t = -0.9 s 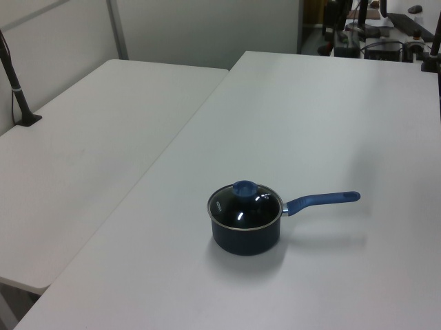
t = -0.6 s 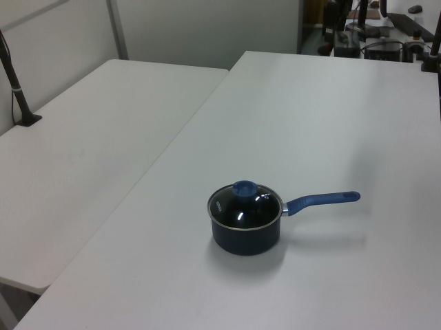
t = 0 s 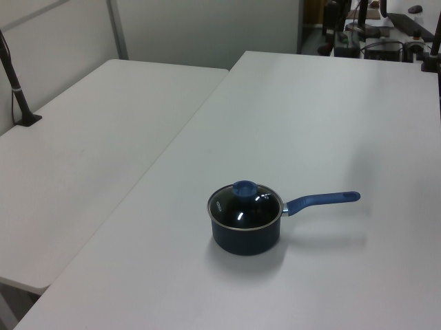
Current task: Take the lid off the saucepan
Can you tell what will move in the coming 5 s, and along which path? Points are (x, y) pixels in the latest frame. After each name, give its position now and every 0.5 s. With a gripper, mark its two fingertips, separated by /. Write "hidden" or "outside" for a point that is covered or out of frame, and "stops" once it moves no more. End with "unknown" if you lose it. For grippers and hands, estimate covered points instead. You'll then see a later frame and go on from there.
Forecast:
glass lid with blue knob: (245, 206) (245, 206) (245, 206) (245, 206) (245, 206) (245, 206) (245, 205) (246, 201) (260, 172) (293, 128) (326, 115)
gripper: (340, 32)/(330, 43) (326, 48)/(325, 60) (282, 113)/(270, 130) (243, 163)/(224, 179) (240, 165)/(222, 183) (247, 175)/(231, 195) (254, 185)/(240, 205) (253, 186)/(243, 201) (266, 157)/(257, 172) (298, 111)/(292, 123) (334, 100)/(332, 111)

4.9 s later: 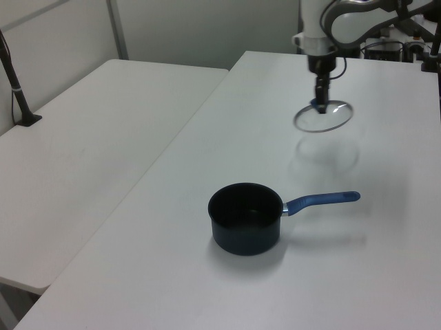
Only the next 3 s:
glass lid with blue knob: (323, 115) (335, 114) (331, 122) (322, 131) stops
gripper: (325, 103)/(322, 114) (343, 97)/(341, 107) (330, 116)/(328, 126) (330, 102)/(322, 116) (331, 52)/(318, 65) (339, 35)/(323, 46) (335, 35)/(325, 47)

